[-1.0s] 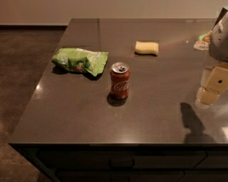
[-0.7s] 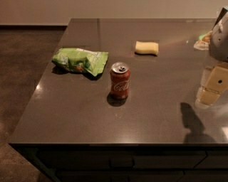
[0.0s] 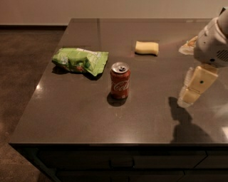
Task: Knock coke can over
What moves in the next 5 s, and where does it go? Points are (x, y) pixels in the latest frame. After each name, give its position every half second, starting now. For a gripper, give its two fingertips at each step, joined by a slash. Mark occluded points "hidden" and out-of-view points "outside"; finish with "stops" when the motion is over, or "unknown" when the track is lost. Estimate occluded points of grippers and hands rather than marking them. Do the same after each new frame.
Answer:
red coke can: (120, 81) (120, 81) (120, 81) (120, 81) (120, 81) (120, 81) (120, 81) (118, 81) (121, 79) (138, 77) (148, 76)
robot gripper: (182, 104)/(181, 50) (165, 104)/(167, 54) (150, 103)/(154, 54) (140, 101)/(144, 54) (132, 99)/(136, 56) (125, 96)/(129, 60) (119, 93)/(121, 63) (116, 88)/(119, 68) (119, 84)/(120, 67) (135, 82)/(136, 66) (145, 81)/(145, 66)

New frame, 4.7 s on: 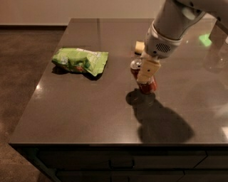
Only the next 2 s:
red coke can: (144, 76) (150, 76) (156, 76) (150, 81) (144, 85)
robot gripper: (141, 81)/(141, 66) (147, 81)/(147, 66) (154, 81)/(152, 66) (154, 89)/(152, 62) (155, 97)/(152, 58)

